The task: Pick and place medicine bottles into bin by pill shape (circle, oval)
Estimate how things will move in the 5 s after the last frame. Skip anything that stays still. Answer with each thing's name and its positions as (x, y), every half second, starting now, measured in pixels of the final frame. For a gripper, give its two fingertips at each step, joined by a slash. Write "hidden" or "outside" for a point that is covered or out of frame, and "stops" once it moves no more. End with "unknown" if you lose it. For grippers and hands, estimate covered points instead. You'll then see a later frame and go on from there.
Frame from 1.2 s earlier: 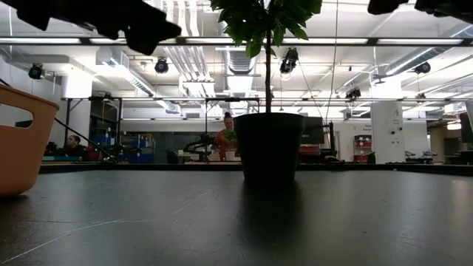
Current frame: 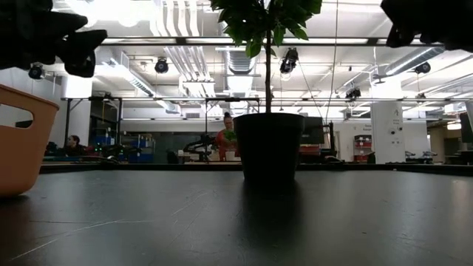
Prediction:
left gripper: (107, 33)/(87, 20) (108, 39)/(89, 25) (109, 44)/(91, 30) (109, 48)/(93, 36) (106, 50)/(95, 45) (108, 52)/(101, 48) stops
right gripper: (381, 6)/(385, 1) (377, 18)/(382, 13) (374, 30)/(379, 25) (371, 43)/(376, 39) (368, 64)/(372, 61) (367, 72)/(371, 69) stops

